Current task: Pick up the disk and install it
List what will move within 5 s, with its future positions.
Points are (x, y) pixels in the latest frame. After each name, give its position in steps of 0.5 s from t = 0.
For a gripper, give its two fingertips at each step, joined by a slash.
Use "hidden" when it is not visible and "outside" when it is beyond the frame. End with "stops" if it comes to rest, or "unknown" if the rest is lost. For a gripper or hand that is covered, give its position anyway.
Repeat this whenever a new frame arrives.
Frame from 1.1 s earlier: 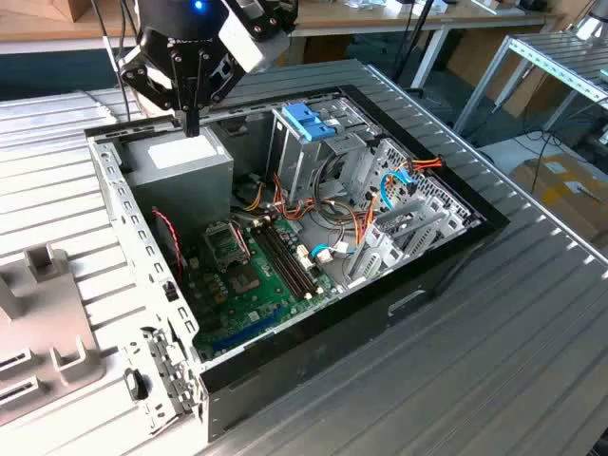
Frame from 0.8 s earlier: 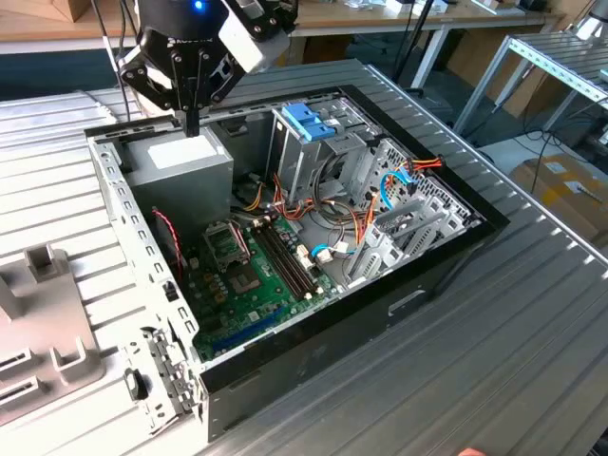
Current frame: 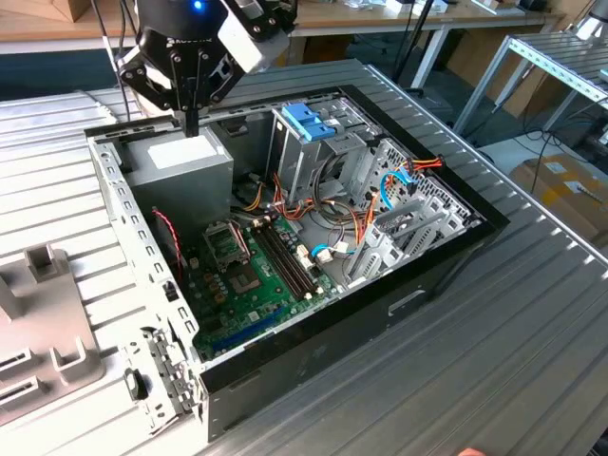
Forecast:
gripper: (195, 137)/(194, 137) (193, 138)/(192, 138) (189, 138)/(188, 138) (186, 139)/(185, 139) (184, 139)/(184, 139) (183, 140)/(182, 140) (182, 140)/(181, 140) (181, 140)/(180, 140) (180, 140)/(179, 140) (178, 141)/(178, 141) (175, 141)/(174, 142)

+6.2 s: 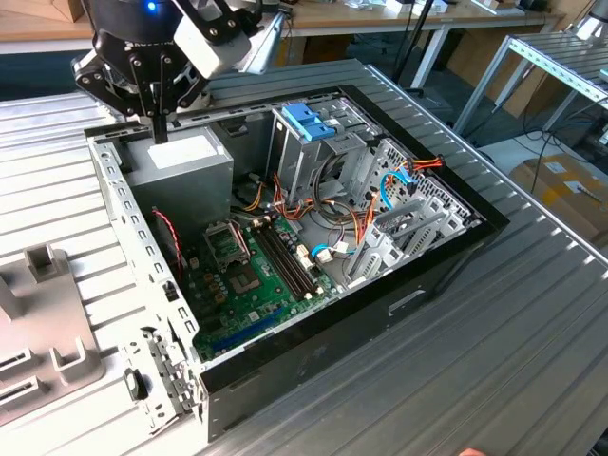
gripper: (165, 144)/(164, 144) (160, 145)/(160, 145) (156, 146)/(155, 146) (153, 146)/(152, 147) (149, 147)/(148, 147) (142, 149)/(142, 149) (137, 150)/(136, 150) (132, 151)/(131, 151) (125, 153)/(124, 153) (116, 155)/(115, 155) (107, 157)/(106, 157)

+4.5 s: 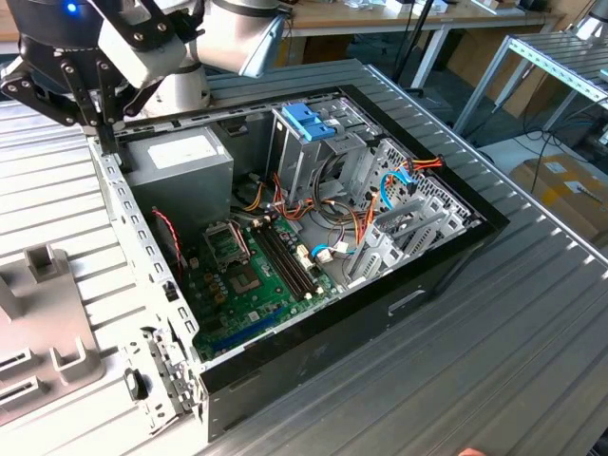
gripper: (116, 155)/(115, 155) (107, 157)/(106, 157) (97, 159)/(96, 159) (84, 162)/(83, 162) (68, 166)/(68, 166) (50, 170)/(50, 170) (33, 174)/(32, 174) (18, 177)/(17, 177) outside outside outside

